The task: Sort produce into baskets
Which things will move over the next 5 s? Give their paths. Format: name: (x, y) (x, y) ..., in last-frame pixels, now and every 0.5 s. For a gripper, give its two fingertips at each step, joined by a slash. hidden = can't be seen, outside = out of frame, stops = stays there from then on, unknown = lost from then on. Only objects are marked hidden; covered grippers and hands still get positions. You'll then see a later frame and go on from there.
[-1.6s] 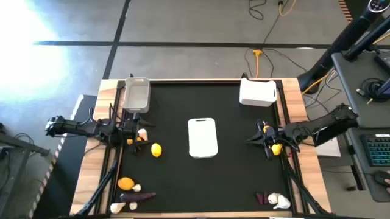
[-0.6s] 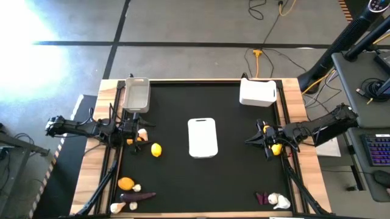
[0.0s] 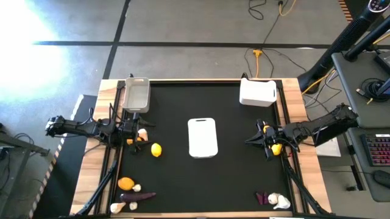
left gripper: (155, 126)/(153, 142) (151, 120)/(149, 137) (147, 115)/(145, 131) (144, 111)/(141, 127) (146, 111)/(144, 125) (154, 109)/(155, 121) (157, 112)/(163, 123) (156, 123)/(162, 135) (155, 135)/(160, 148) (153, 141)/(161, 153) (153, 143)/(160, 152)

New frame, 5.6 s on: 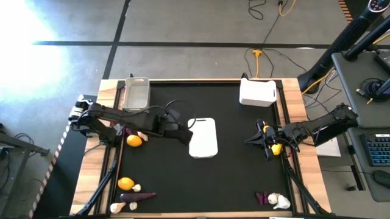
left gripper: (169, 128)/(175, 137) (189, 124)/(194, 132) (193, 123)/(199, 132) (193, 122)/(201, 134) (191, 124)/(199, 136) (177, 132)/(184, 145) (154, 138)/(160, 152) (138, 135)/(142, 149) (133, 134)/(138, 148) stops

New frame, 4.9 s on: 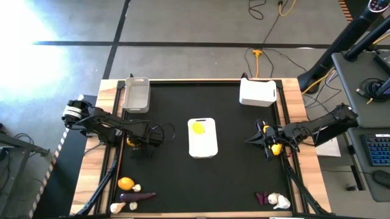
orange-yellow lemon: (134, 141) (140, 141) hidden hidden hidden (198, 136) (198, 138) (199, 136) (200, 136) (203, 137) (204, 137)
left gripper: (133, 136)/(136, 146) (139, 135)/(143, 146) (165, 123)/(168, 133) (188, 125)/(191, 136) (195, 129)/(197, 140) (197, 131)/(199, 141) (197, 132)/(200, 143) (197, 130)/(200, 142) (198, 129)/(201, 142) (199, 129)/(206, 140) (199, 129)/(207, 140)

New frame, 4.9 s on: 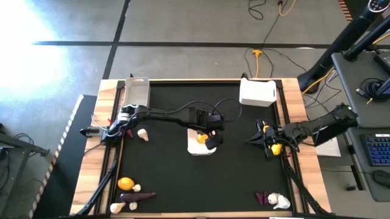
left gripper: (199, 129)/(207, 140) (199, 129)/(207, 140) (199, 128)/(208, 139) (199, 128)/(208, 139) (200, 128)/(209, 138) (200, 128)/(210, 137) (200, 128)/(210, 137) (200, 128)/(209, 138) (195, 128)/(202, 140) (185, 132)/(189, 146) (165, 135)/(167, 149)

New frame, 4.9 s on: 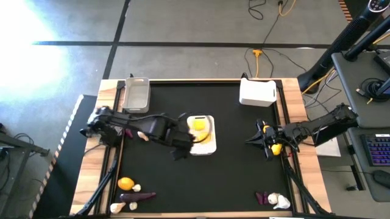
left gripper: (169, 132)/(172, 146) (150, 148)/(147, 160) (130, 163)/(121, 173) (132, 174)/(118, 181) (132, 178)/(117, 182) (132, 180)/(118, 182) (131, 182)/(119, 183) (131, 184)/(120, 183) (130, 178)/(119, 176) (148, 172)/(138, 169) (162, 160)/(152, 156)

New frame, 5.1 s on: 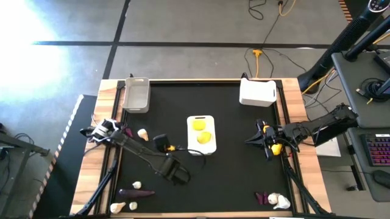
left gripper: (165, 158)/(155, 154) (177, 145)/(168, 139) (188, 134)/(179, 127) (194, 130)/(186, 124) (198, 131)/(189, 125) (199, 132)/(189, 125) (200, 133)/(188, 125) (198, 133)/(186, 125) (191, 138)/(178, 131) (185, 135)/(171, 129) (182, 116)/(167, 113)

